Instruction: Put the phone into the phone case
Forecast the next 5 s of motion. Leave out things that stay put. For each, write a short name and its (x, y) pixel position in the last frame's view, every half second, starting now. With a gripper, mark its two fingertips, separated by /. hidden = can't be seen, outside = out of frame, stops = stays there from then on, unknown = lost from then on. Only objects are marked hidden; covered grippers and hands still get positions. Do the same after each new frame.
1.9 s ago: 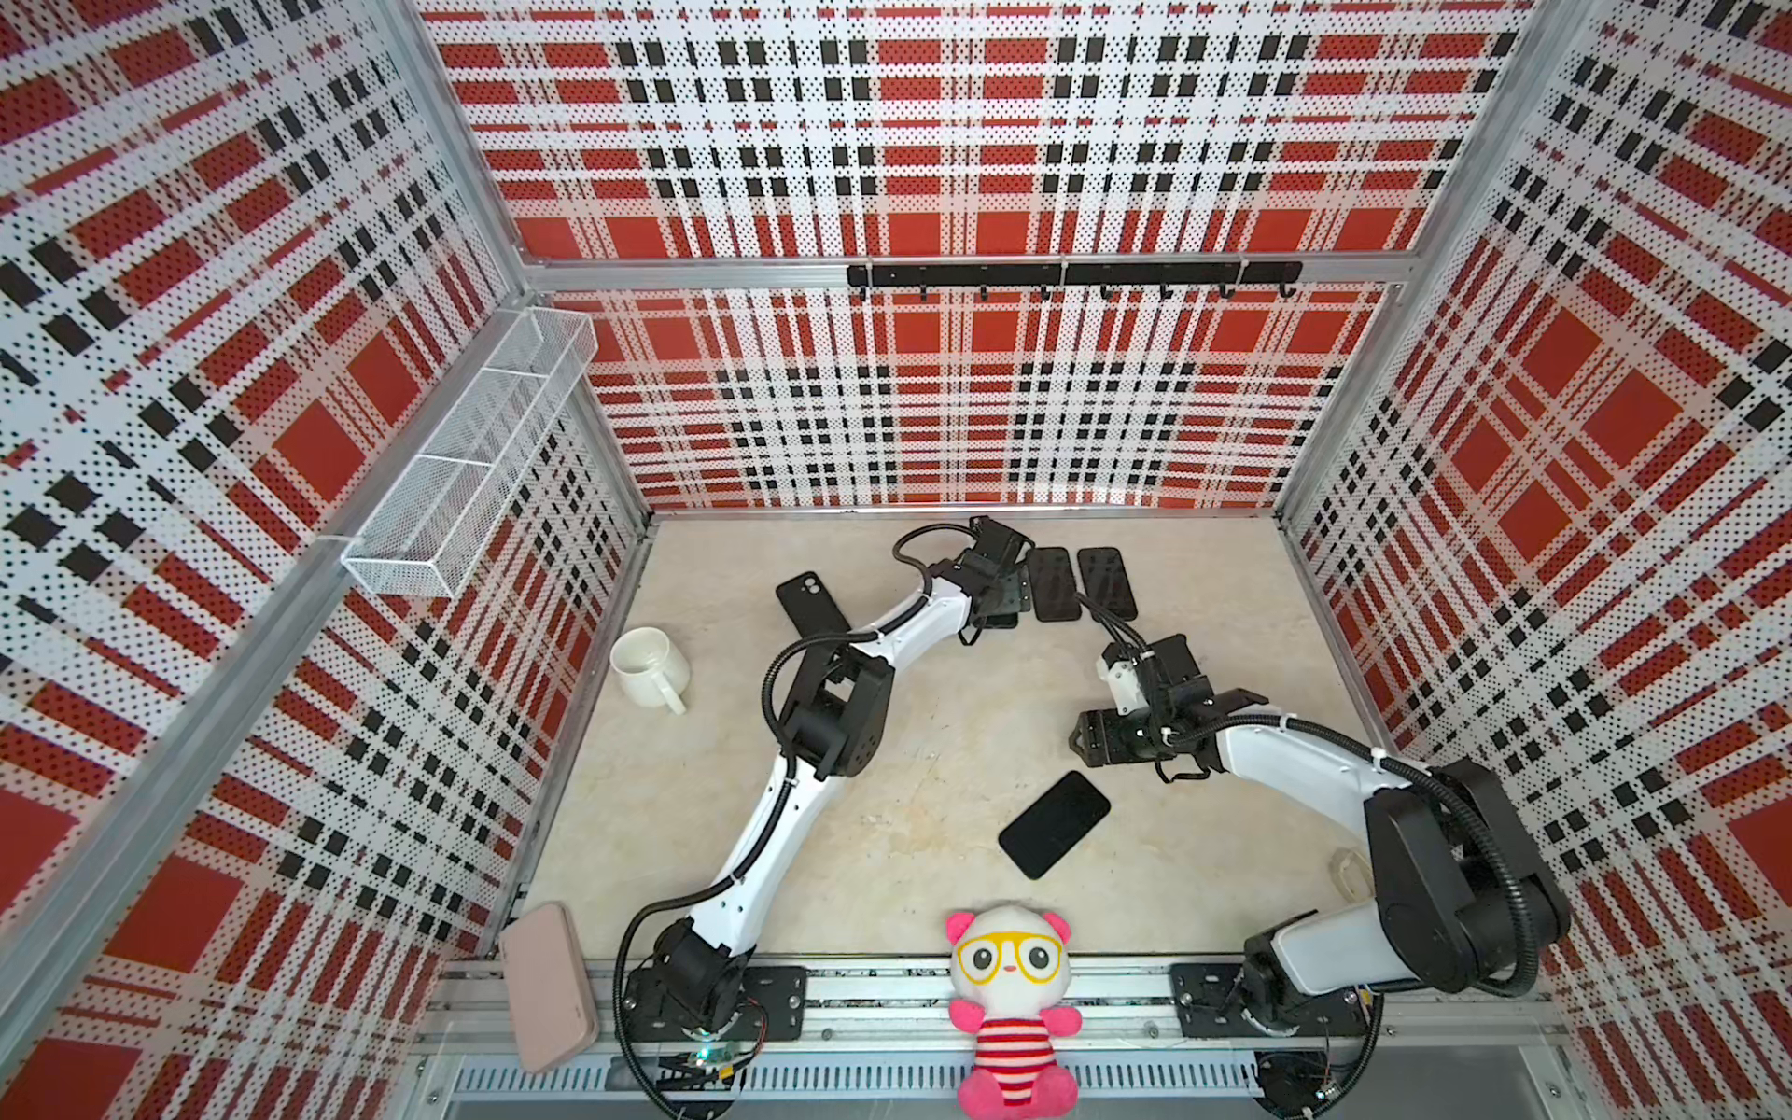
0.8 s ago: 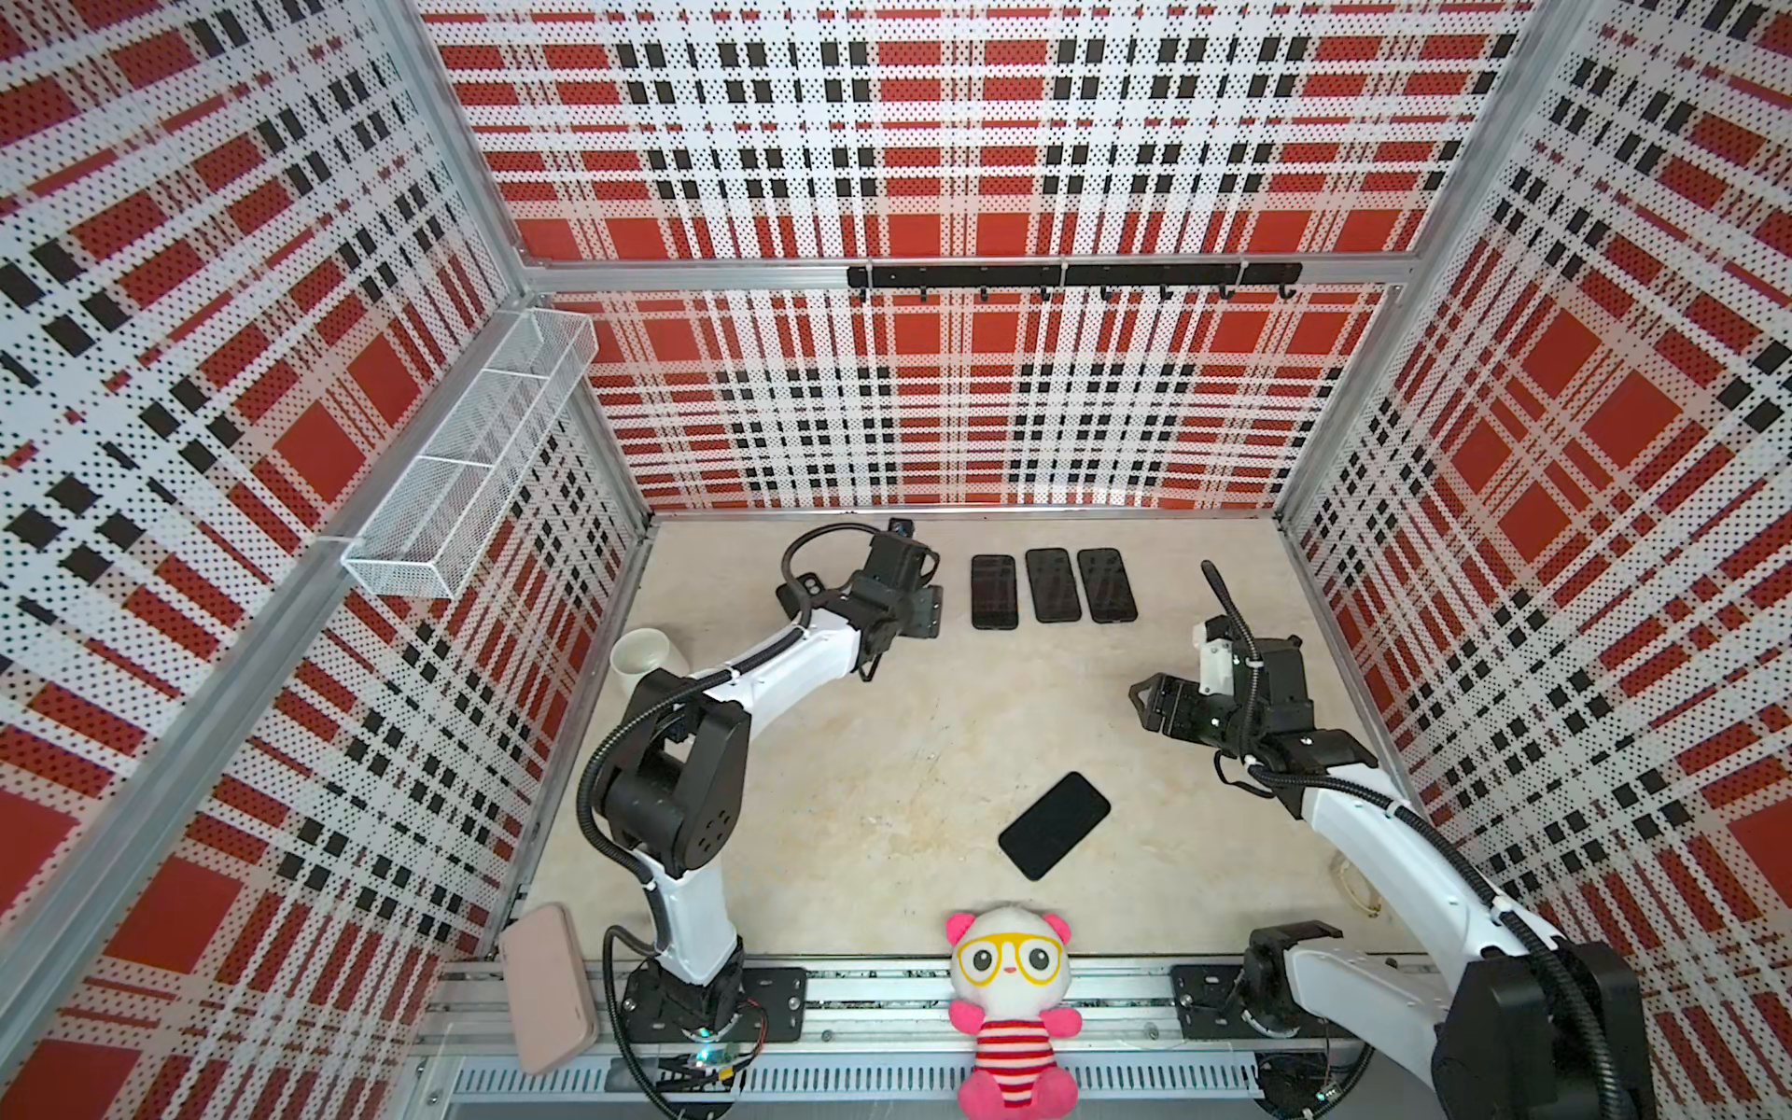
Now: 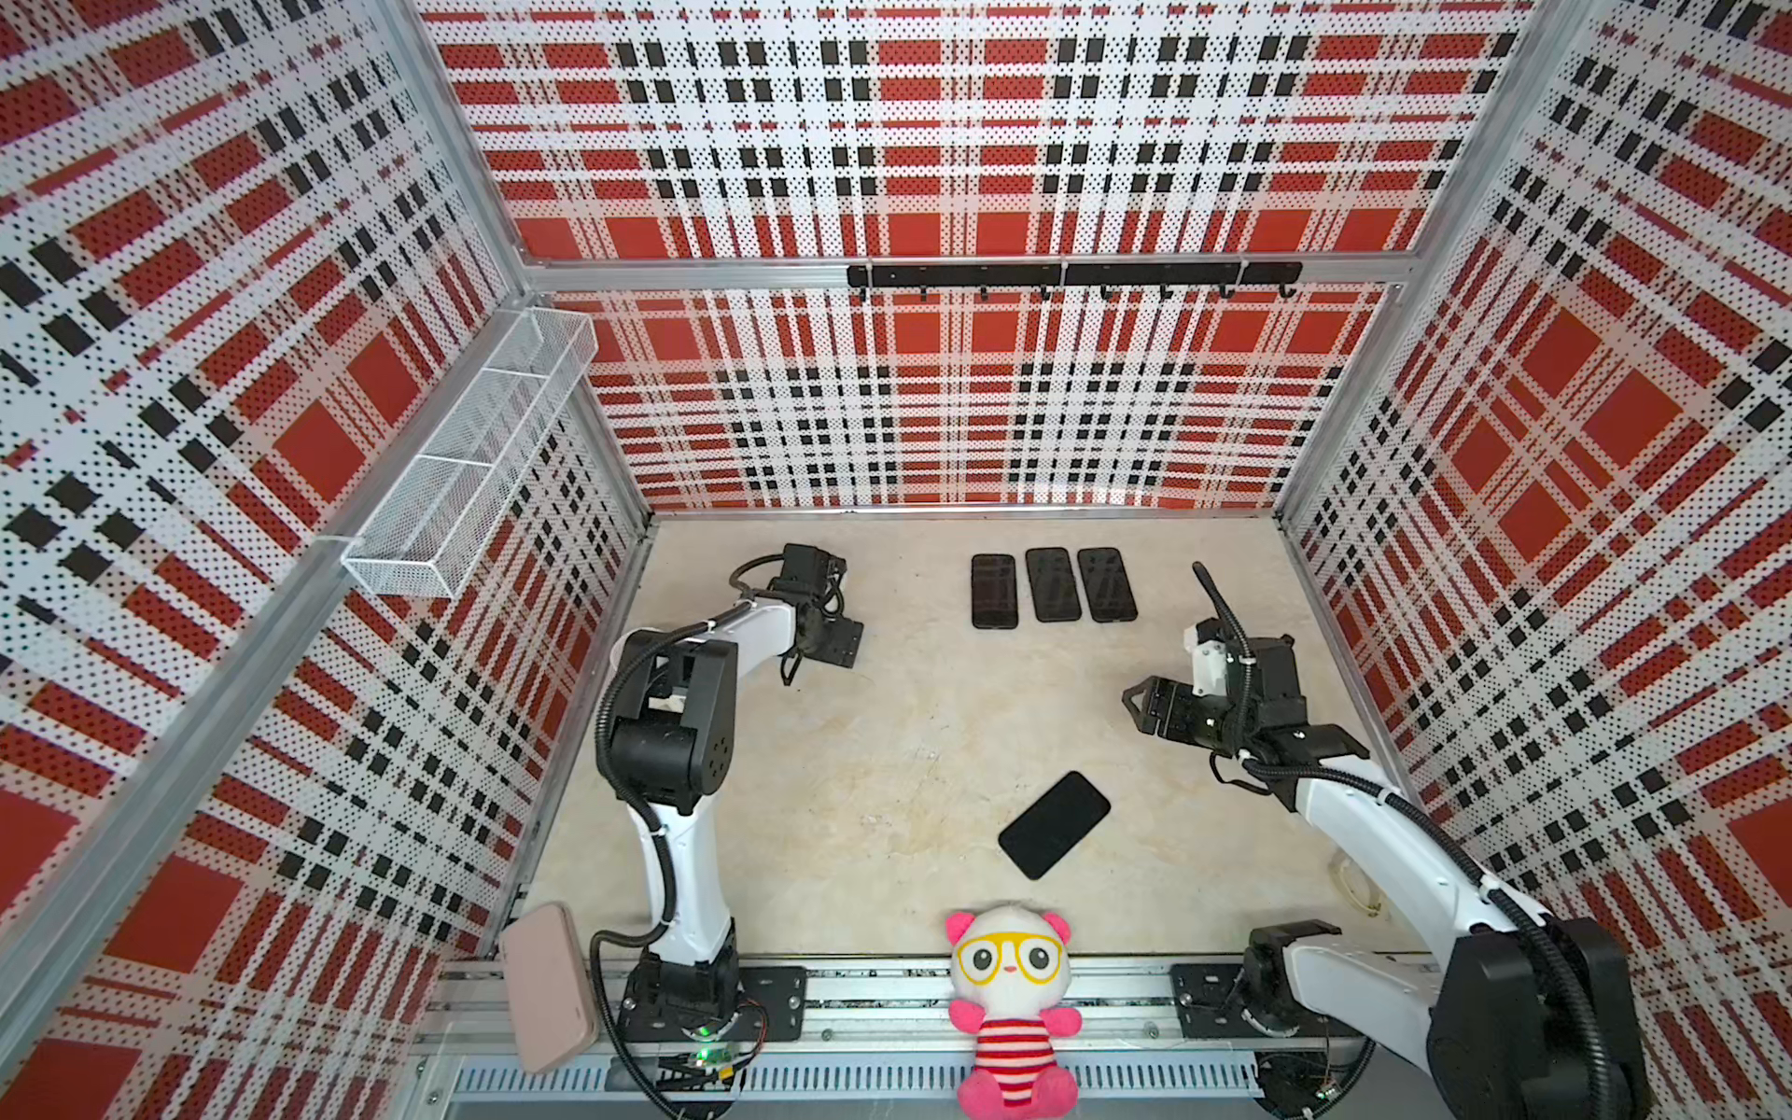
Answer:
robot's left gripper: (809, 637)/(855, 649) (824, 642)/(847, 649) (849, 643)/(850, 643) (944, 630)/(945, 630) (1003, 715)/(1004, 715) (1014, 734)/(1023, 733) (1002, 737)/(1067, 742) (1016, 754)/(1072, 800) (1026, 789)/(1071, 847) (1031, 799)/(1071, 852) (1035, 806)/(1071, 849)
robot's right gripper: (1126, 697)/(1170, 708) (1126, 697)/(1170, 708) (1126, 698)/(1170, 709) (1126, 697)/(1171, 706) (1125, 699)/(1170, 708) (1124, 705)/(1167, 714) (1128, 705)/(1172, 714) (1170, 697)/(1215, 713) stops

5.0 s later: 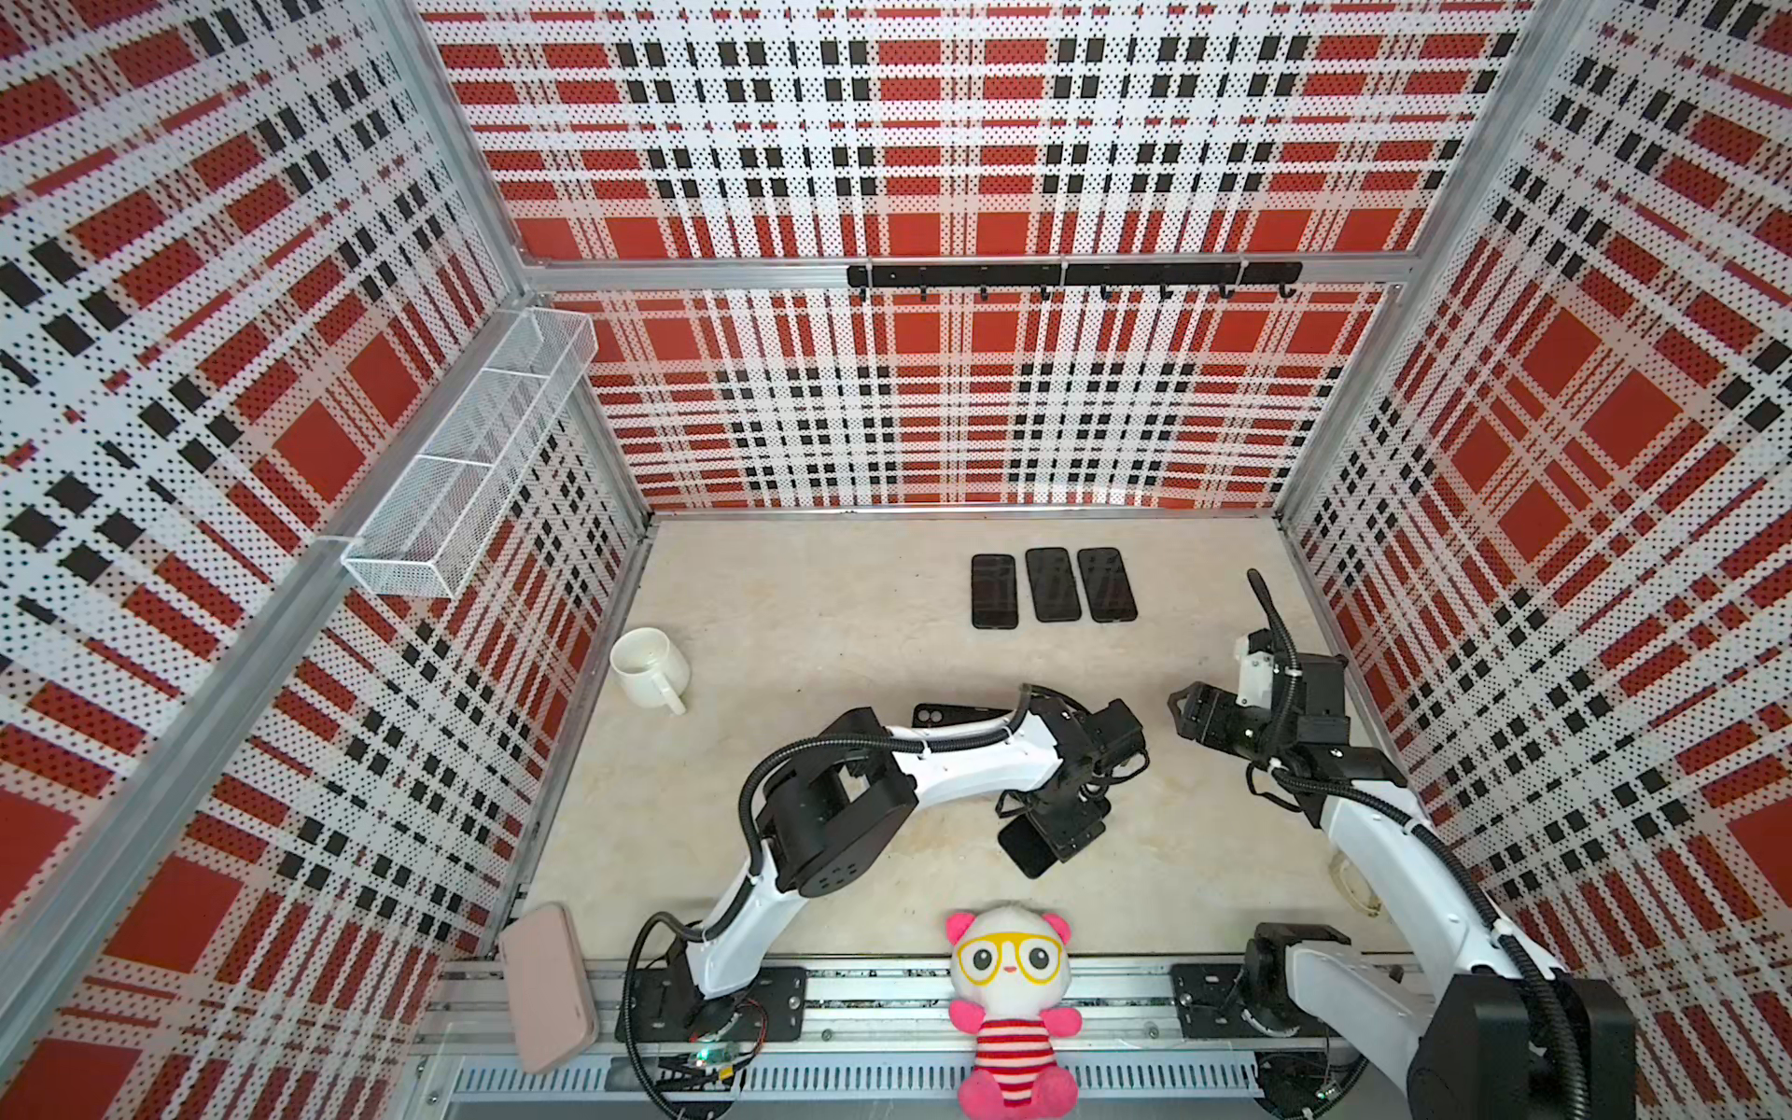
black phone: (1053, 823) (1056, 829) (1033, 781) (1010, 742) (953, 696) (969, 680) (974, 675) (974, 668) (1010, 619) (1000, 658) (994, 666)
robot's left gripper: (1035, 806)/(1071, 849) (1037, 810)/(1074, 854) (1011, 766)/(1055, 795) (1009, 738)/(1056, 762) (930, 692)/(978, 685) (951, 688)/(993, 665) (957, 686)/(995, 659) (919, 660)/(973, 633) (888, 632)/(920, 633) (928, 641)/(953, 658) (956, 655)/(965, 662)
robot's right gripper: (1172, 700)/(1219, 716) (1174, 698)/(1221, 713) (1175, 697)/(1222, 712) (1168, 694)/(1213, 709) (1075, 724)/(1104, 723) (990, 717)/(1009, 712) (986, 697)/(989, 696) (984, 679)/(988, 677) (1043, 629)/(1046, 628) (1036, 662)/(1037, 661) (1031, 666)/(1031, 664)

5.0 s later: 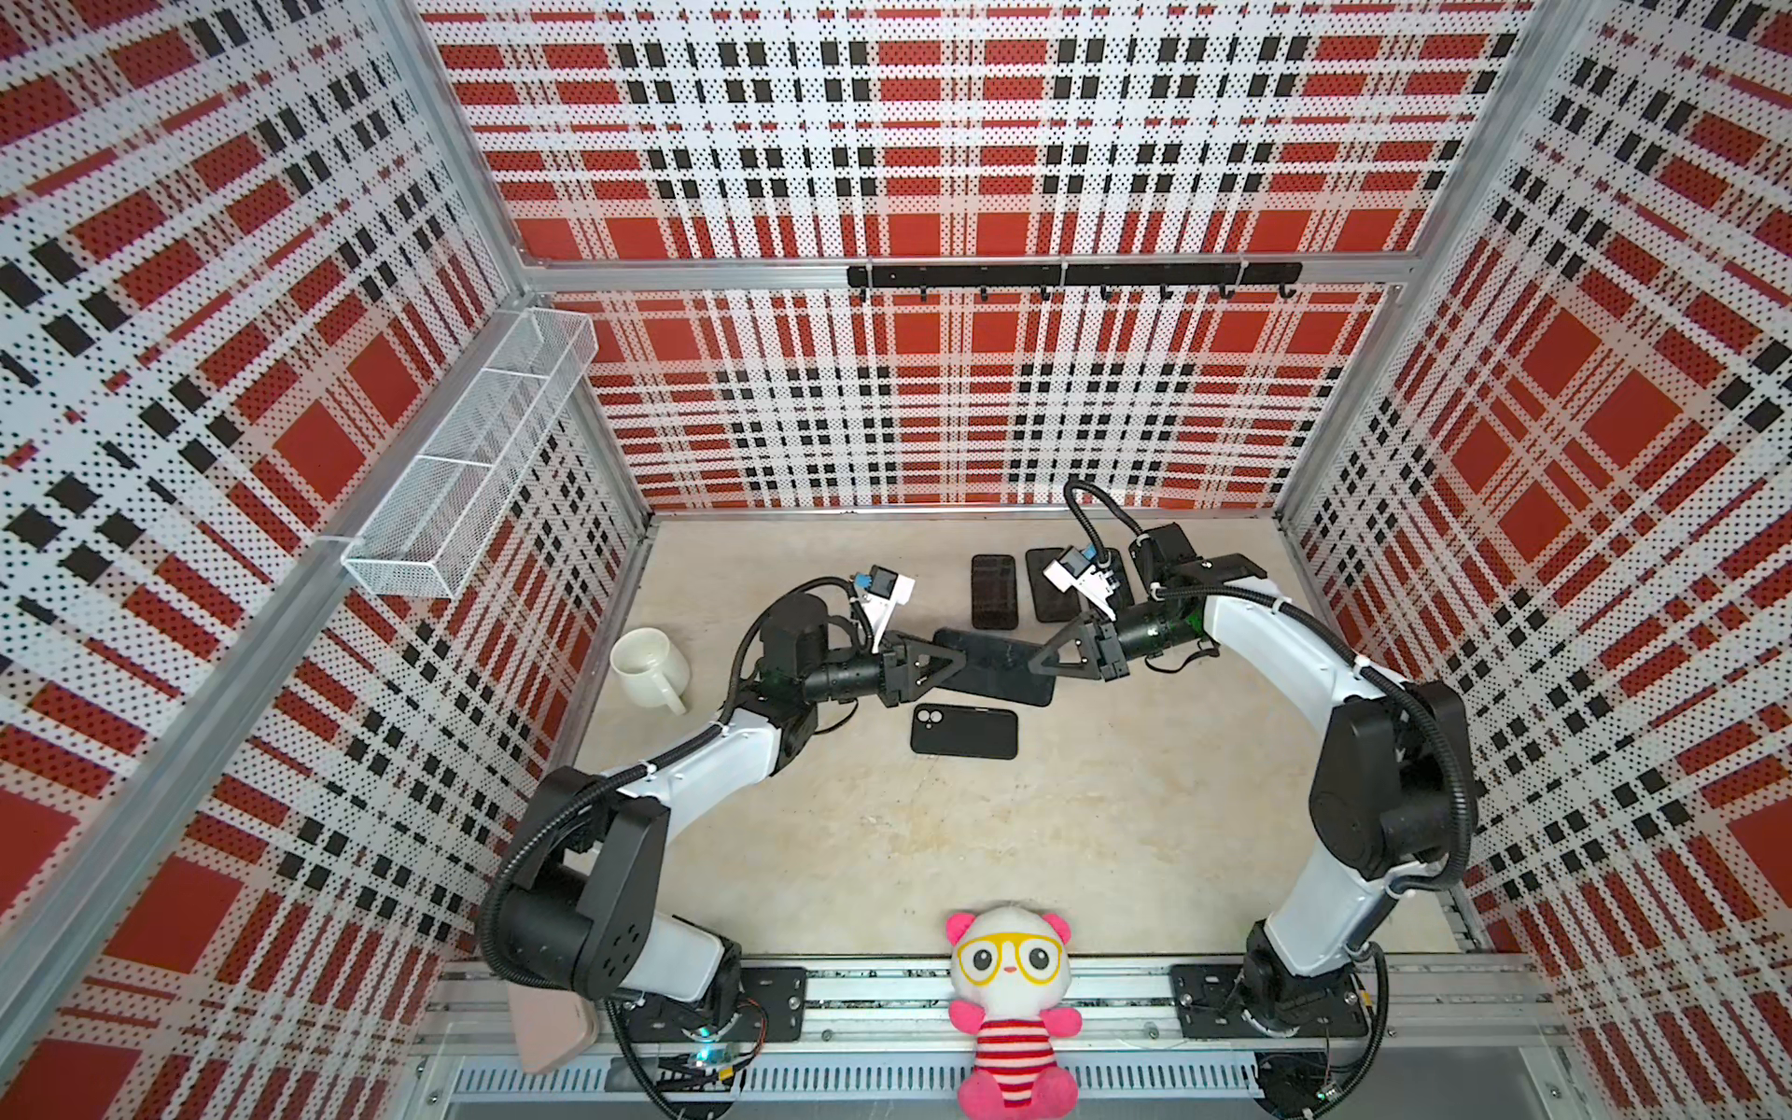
black phone: (994, 666) (992, 661) (985, 651) (990, 652) (995, 652) (997, 652) (1012, 653) (1073, 668) (1082, 715) (1070, 725) (1058, 726)
robot's left gripper: (957, 654)/(965, 660) (964, 654)/(966, 656) (952, 642)/(954, 642) (962, 650)/(963, 649) (963, 651)/(964, 649) (965, 652)/(965, 651) (936, 643)/(945, 631) (883, 665)/(912, 656) (891, 727)/(914, 725) (915, 732)/(924, 731) (928, 738)/(942, 734)
robot's right gripper: (1031, 666)/(1031, 664) (1034, 667)/(1031, 660) (1085, 643)/(1093, 642) (1042, 644)/(1046, 648) (1033, 640)/(1032, 646) (1026, 650)/(1026, 652) (1038, 637)/(1039, 639) (1116, 644)/(1118, 646) (1105, 726)/(1107, 728) (1094, 724)/(1096, 726) (1077, 722)/(1080, 725)

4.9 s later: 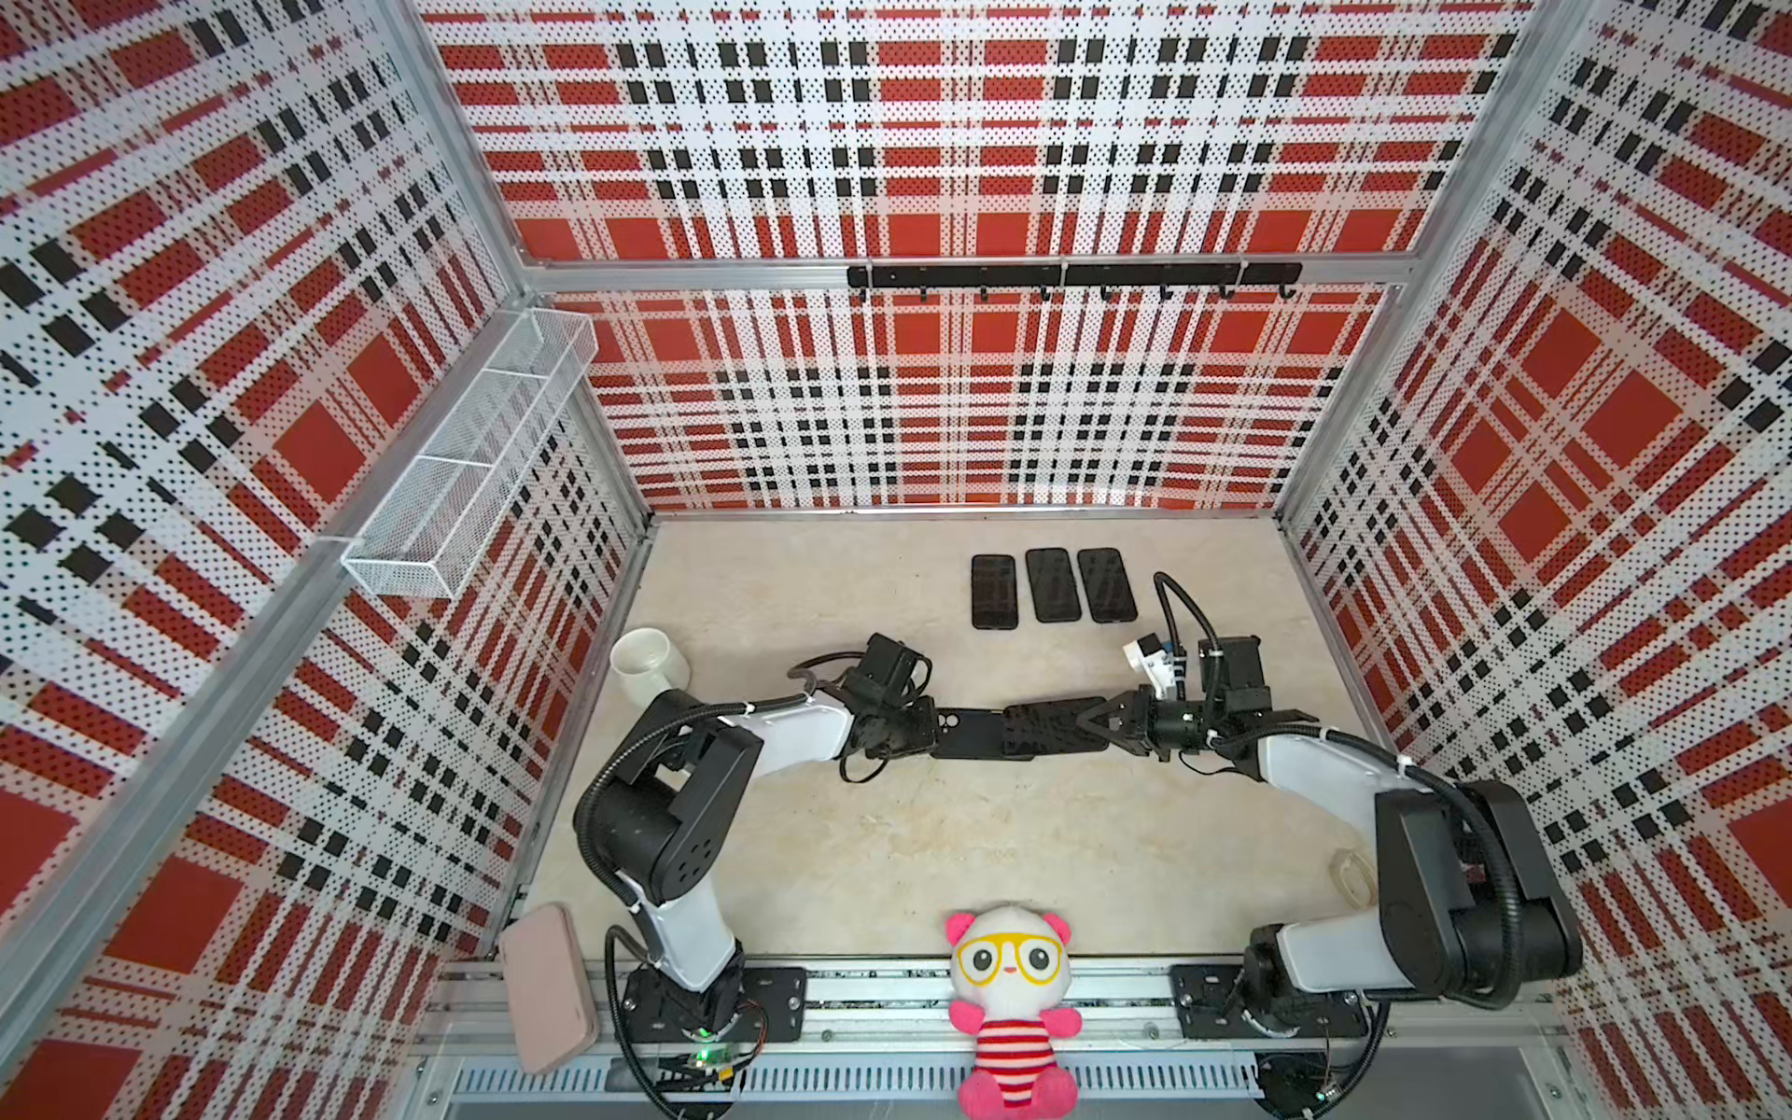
black phone case: (980, 734) (983, 734) (988, 734) (992, 738) (997, 739) (1000, 731) (1008, 733) (1019, 734) stops
black phone: (1058, 725) (1053, 728) (1041, 725) (1019, 722) (999, 721) (997, 720) (1005, 720) (1018, 728) stops
robot's left gripper: (928, 738)/(940, 736) (934, 735)/(946, 731) (935, 738)/(946, 735) (939, 737)/(950, 733) (943, 739)/(958, 733) (943, 746)/(957, 739) (954, 748)/(965, 745) (963, 751)/(973, 747) (970, 743)/(980, 740) (978, 736)/(988, 733) (960, 730)/(975, 726)
robot's right gripper: (1078, 721)/(1081, 723) (1074, 726)/(1076, 729) (1062, 719)/(1065, 721) (1036, 720)/(1039, 722) (1019, 720)/(1021, 723) (1015, 719)/(1018, 721) (1020, 714)/(1033, 719) (1039, 726)/(1061, 729) (1062, 718)/(1092, 718) (1077, 745)/(1091, 746) (1072, 740)/(1082, 740)

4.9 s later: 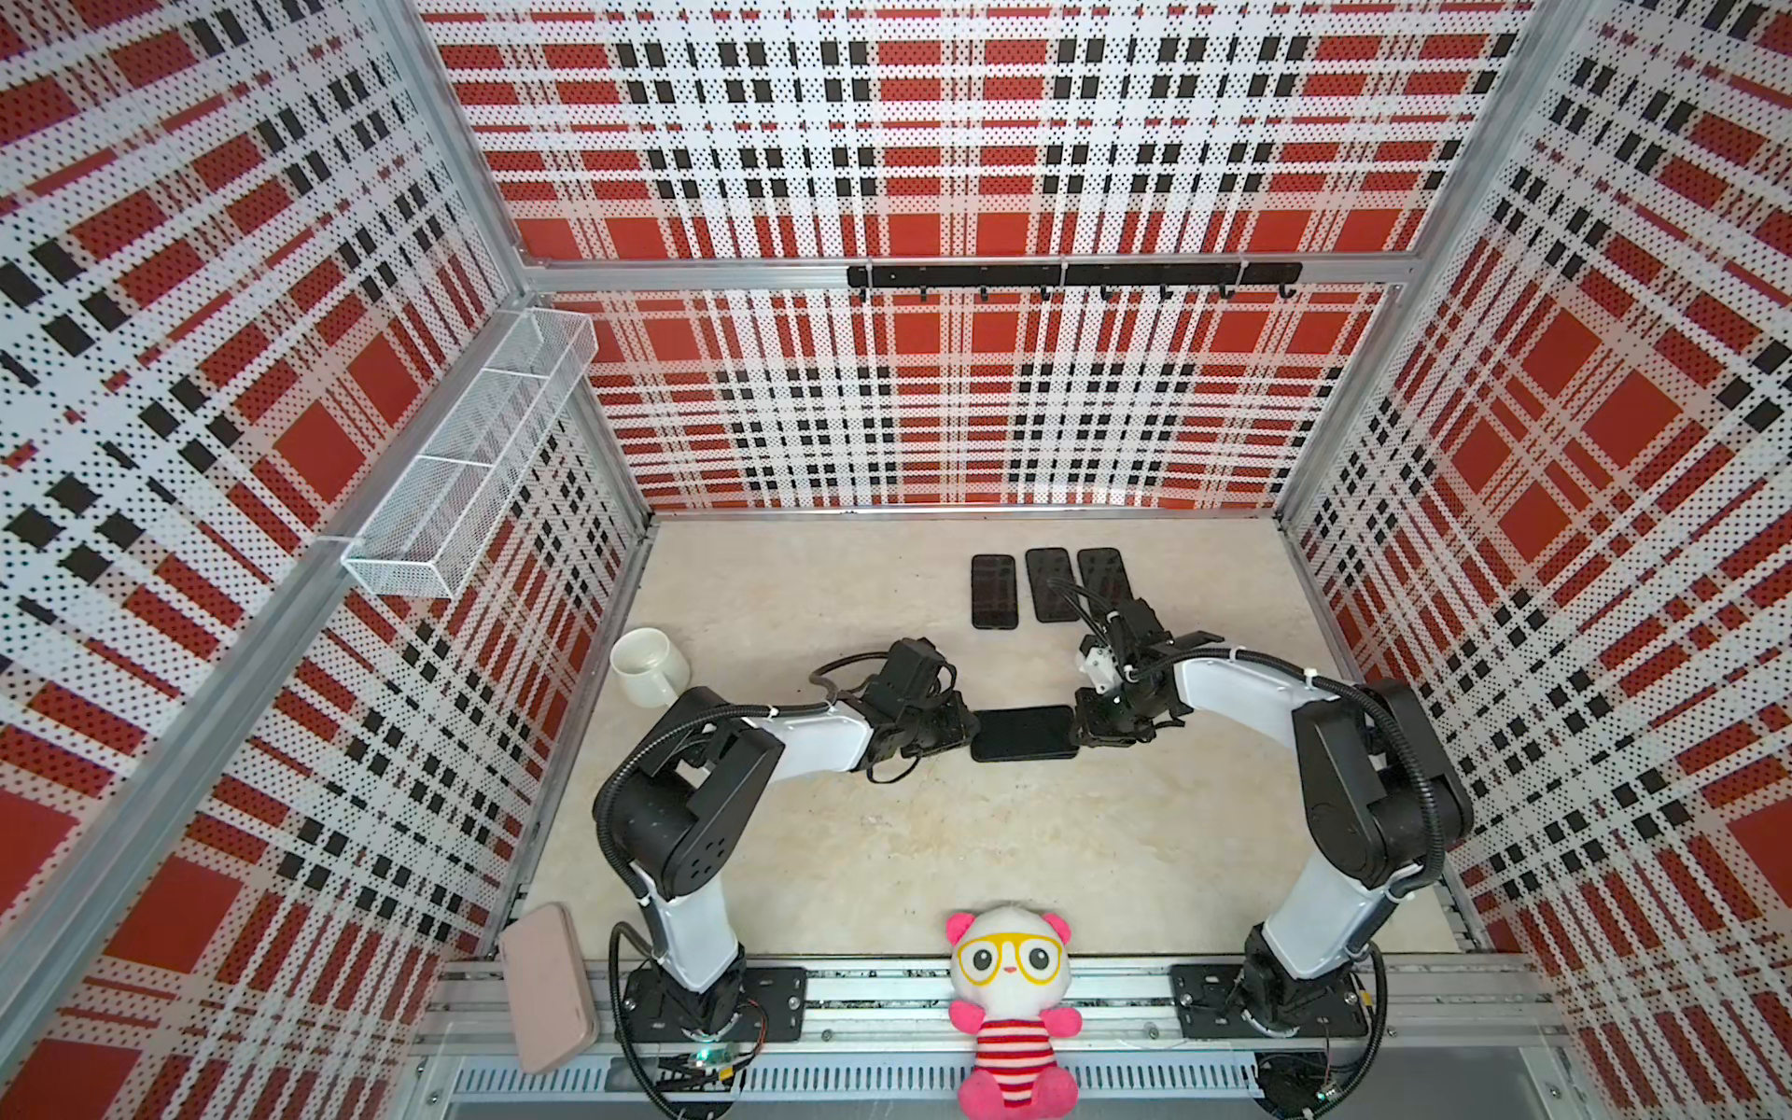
robot's right gripper: (1072, 739)/(1084, 740) (1072, 742)/(1078, 742) (1074, 752)/(1078, 753) (1071, 755)/(1076, 756) (1071, 755)/(1073, 755) (1065, 754)/(1081, 752) (1078, 703)/(1104, 699) (1074, 709)/(1087, 706) (1069, 712)/(1077, 710) stops

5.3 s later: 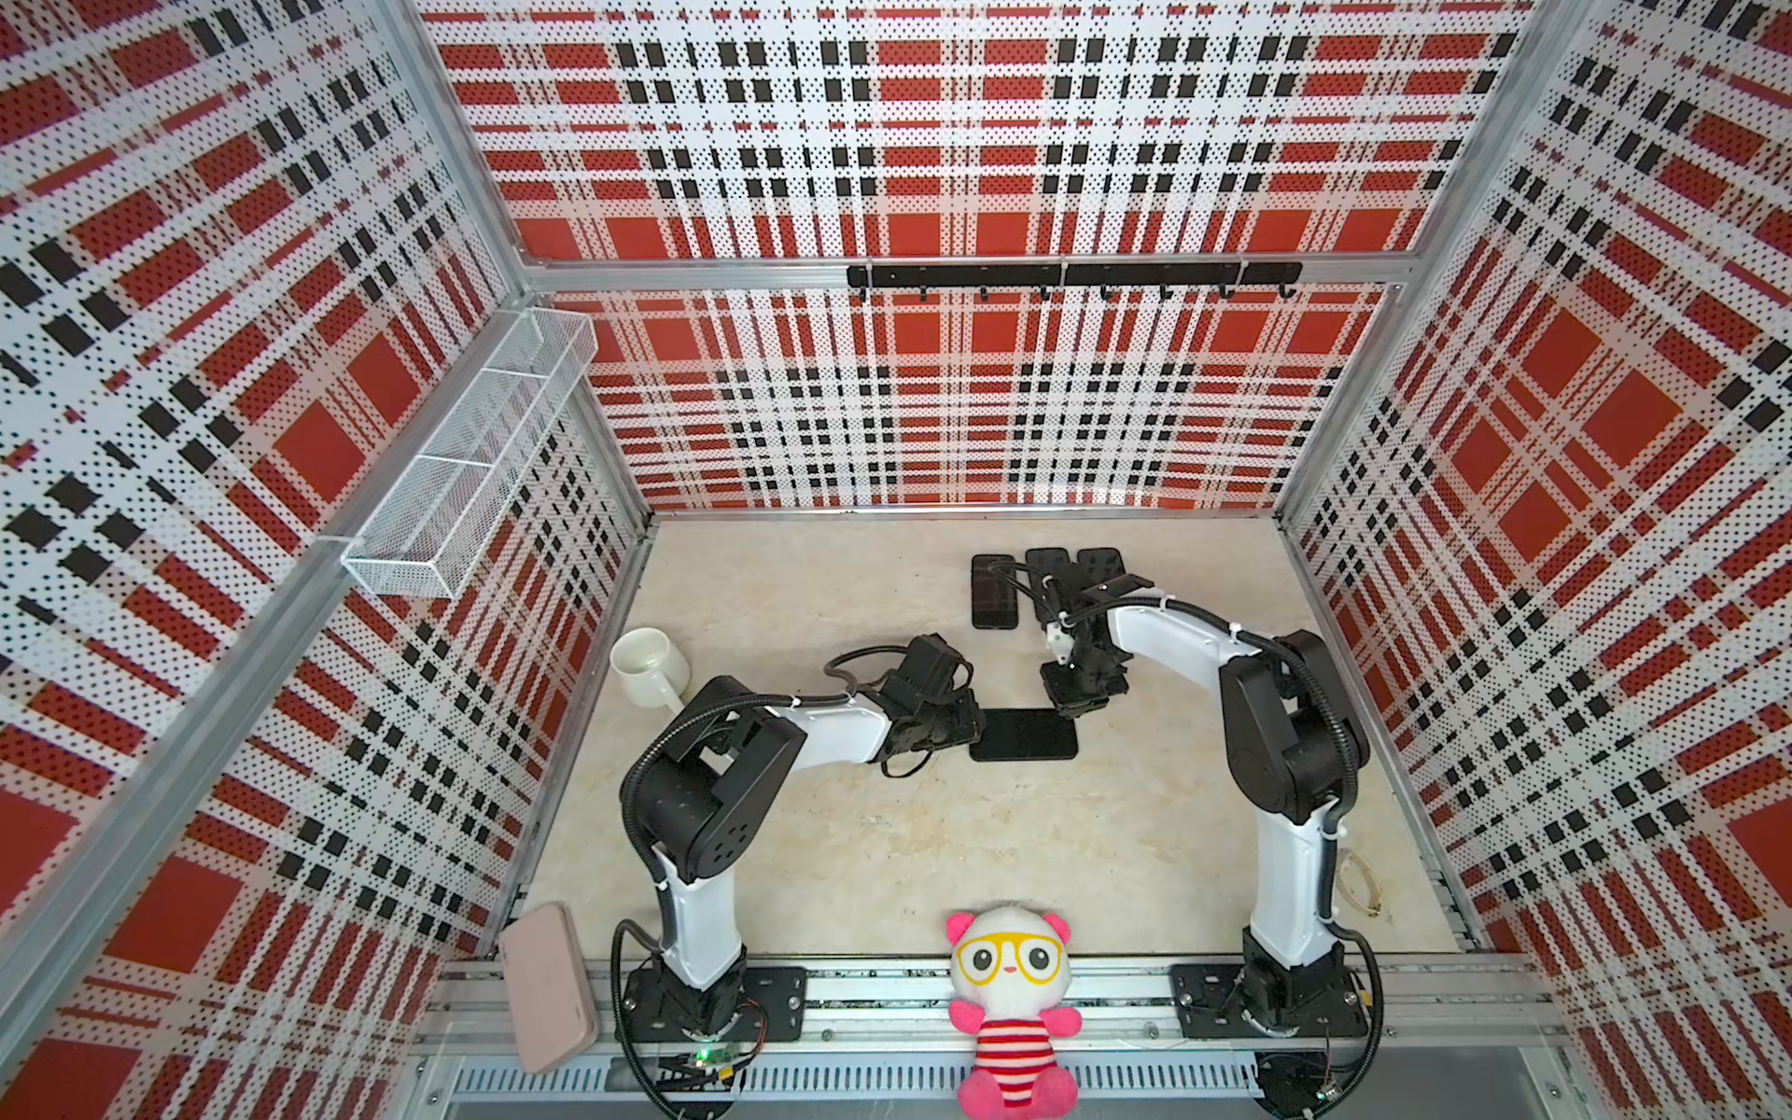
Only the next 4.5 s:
black phone case: (1025, 734) (1023, 734) (1020, 731) (1019, 731) (1019, 731) (1018, 732) (1011, 735) (984, 741) (977, 739) hidden
black phone: (1025, 734) (1023, 734) (1020, 731) (1019, 731) (1019, 731) (1018, 732) (1011, 735) (984, 741) stops
robot's left gripper: (967, 726)/(985, 722) (968, 725)/(984, 722) (968, 720)/(983, 717) (953, 715)/(979, 709) (915, 725)/(972, 712) (901, 772)/(957, 753) (902, 766)/(952, 747) (896, 762)/(946, 744) (917, 733)/(982, 730) (944, 741)/(1008, 757)
robot's right gripper: (1064, 726)/(1070, 725) (1064, 727)/(1068, 726) (1063, 729)/(1068, 728) (1050, 723)/(1069, 719) (1056, 684)/(1070, 681) (1053, 698)/(1056, 697) (1061, 725)/(1064, 725) (1010, 774)/(1013, 773) (1042, 730)/(1079, 726) (1064, 745)/(1110, 740)

